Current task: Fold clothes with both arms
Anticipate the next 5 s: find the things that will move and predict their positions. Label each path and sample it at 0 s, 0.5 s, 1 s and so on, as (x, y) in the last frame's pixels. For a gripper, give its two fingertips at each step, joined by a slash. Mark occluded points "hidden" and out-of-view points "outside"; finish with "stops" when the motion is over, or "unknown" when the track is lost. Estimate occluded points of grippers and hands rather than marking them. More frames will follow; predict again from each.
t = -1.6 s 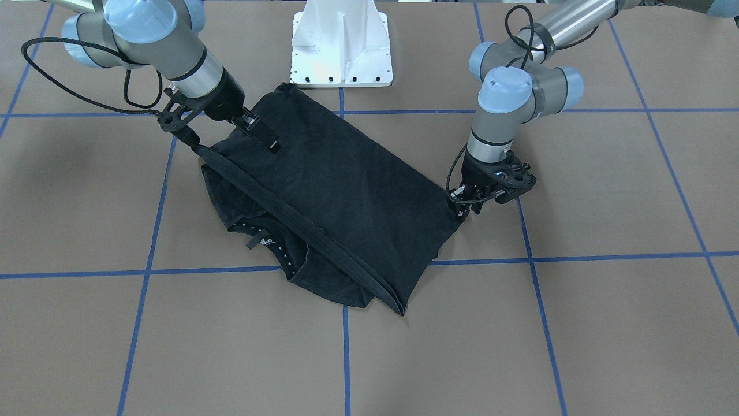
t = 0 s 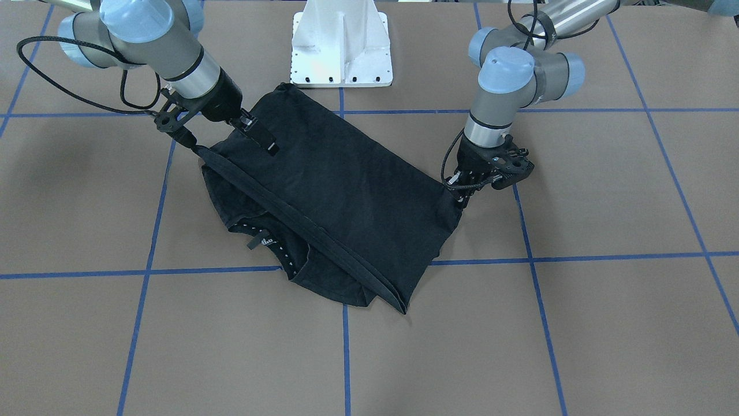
black T-shirt: (328, 198) (334, 221) (340, 244) (346, 268) (348, 273) stops
robot's left gripper: (460, 207)/(460, 207) (480, 264)/(478, 264) (445, 350)/(444, 351) (427, 380)/(426, 381) (448, 391)/(432, 396) (505, 356)/(464, 366) (505, 270)/(468, 268) (496, 228)/(464, 223) (502, 220)/(472, 216) (505, 223)/(475, 221) (505, 224)/(475, 222)
robot's right gripper: (275, 152)/(249, 135) (272, 154)/(246, 137) (267, 159)/(242, 141) (264, 168)/(240, 150) (275, 168)/(250, 152) (304, 153)/(276, 141) (318, 138)/(281, 136) (322, 139)/(285, 148) (318, 146)/(289, 155) (305, 150)/(299, 152) (292, 146)/(291, 146)

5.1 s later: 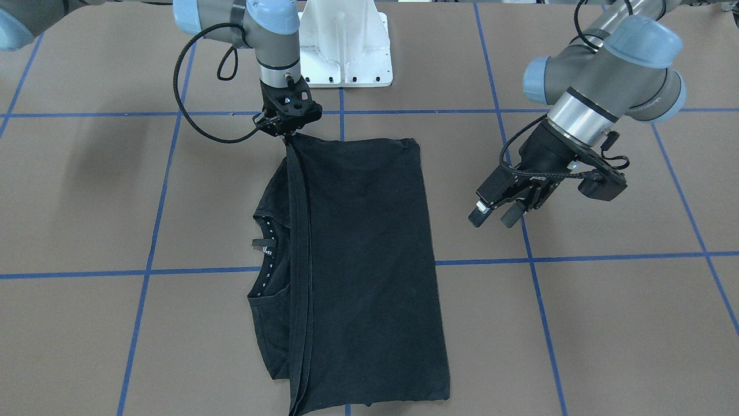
robot's right gripper: (288, 144)/(288, 144) (279, 138)/(278, 138) (283, 140)/(272, 140) (296, 140)/(262, 137) (288, 147)/(258, 146) (279, 151)/(252, 152) (256, 150)/(228, 152) (278, 157)/(249, 158) (292, 172)/(263, 173) (285, 183)/(256, 185) (272, 189)/(242, 192)

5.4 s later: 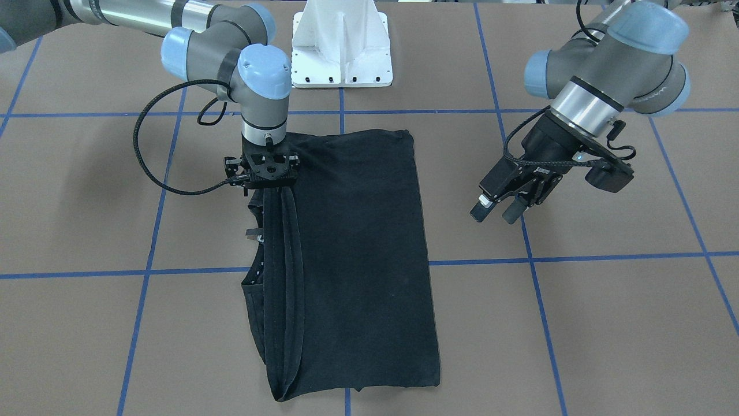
robot's right gripper: (277, 191)/(247, 194) (295, 196)/(266, 199) (295, 196)/(266, 199) (291, 196)/(262, 199) (279, 197)/(250, 201) (251, 196)/(221, 201) (283, 204)/(252, 208) (298, 222)/(268, 227) (280, 230)/(250, 235) (248, 234)/(216, 241) (264, 234)/(232, 239)

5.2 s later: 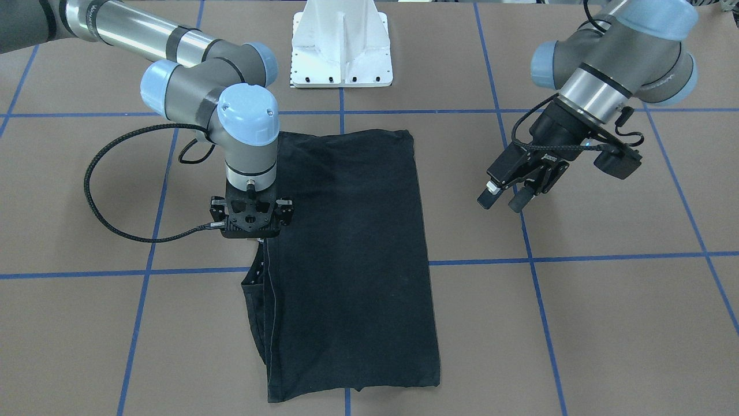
robot's right gripper: (270, 233)/(237, 234) (271, 219)/(241, 209) (288, 195)/(268, 179) (290, 169)/(273, 149) (293, 157)/(277, 137) (287, 157)/(271, 137) (284, 161)/(268, 142) (281, 167)/(266, 149) (280, 167)/(269, 154) stops

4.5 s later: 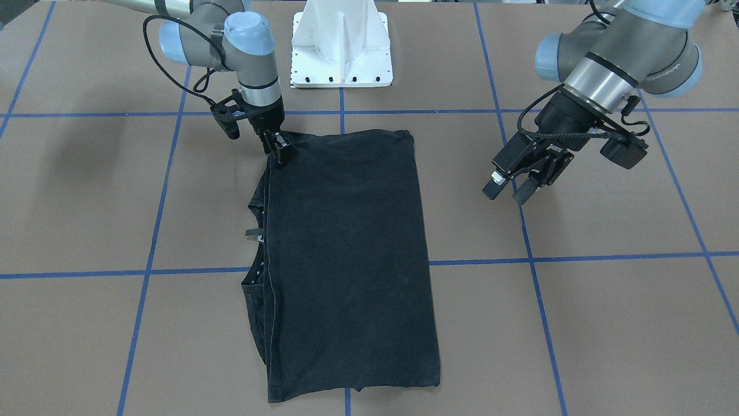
black T-shirt: (344, 263) (344, 263) (344, 263) (343, 262) (342, 261) (338, 255) (333, 248) stops
robot's left gripper: (517, 201)/(489, 195) (517, 201)/(489, 195) (517, 201)/(489, 195) (516, 199)/(488, 193) (500, 183)/(478, 177) (456, 142)/(437, 137) (434, 128)/(415, 127) (424, 120)/(406, 122) (416, 121)/(399, 125) (410, 125)/(395, 129) (405, 127)/(392, 130)
robot's right gripper: (281, 167)/(270, 154) (278, 166)/(272, 159) (276, 161)/(276, 160) (275, 155)/(274, 154) (271, 152)/(271, 151) (264, 145)/(263, 144) (267, 140)/(266, 139) stops

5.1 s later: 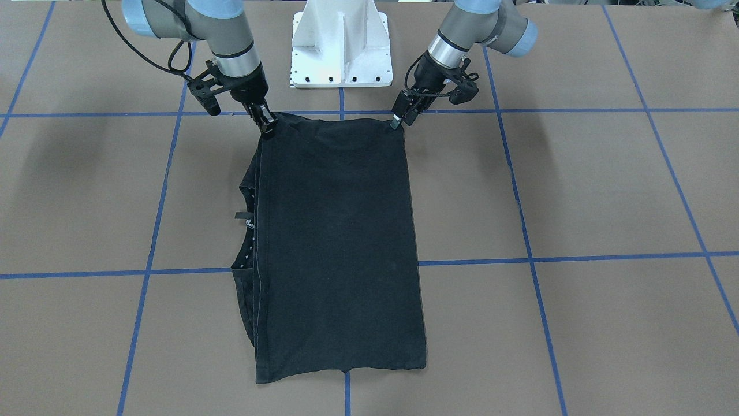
black T-shirt: (333, 248) (333, 248) (333, 248) (333, 248) (333, 248) (333, 248) (332, 243) (329, 227) (327, 211) (325, 200) (323, 205)
robot's left gripper: (404, 127)/(391, 131) (401, 130)/(391, 133) (399, 131)/(392, 133) (403, 129)/(391, 133) (401, 130)/(392, 132) (401, 128)/(392, 131) (397, 126)/(392, 128) (393, 118)/(392, 118) (397, 95)/(396, 95) (397, 68)/(396, 68) (401, 120)/(401, 120)
robot's right gripper: (268, 138)/(268, 137) (269, 138)/(268, 137) (269, 138)/(268, 137) (269, 138)/(268, 137) (269, 138)/(268, 137) (269, 138)/(269, 137) (269, 138)/(268, 137) (269, 138)/(268, 137) (262, 119)/(261, 118) (255, 96)/(255, 95) (244, 129)/(243, 128)

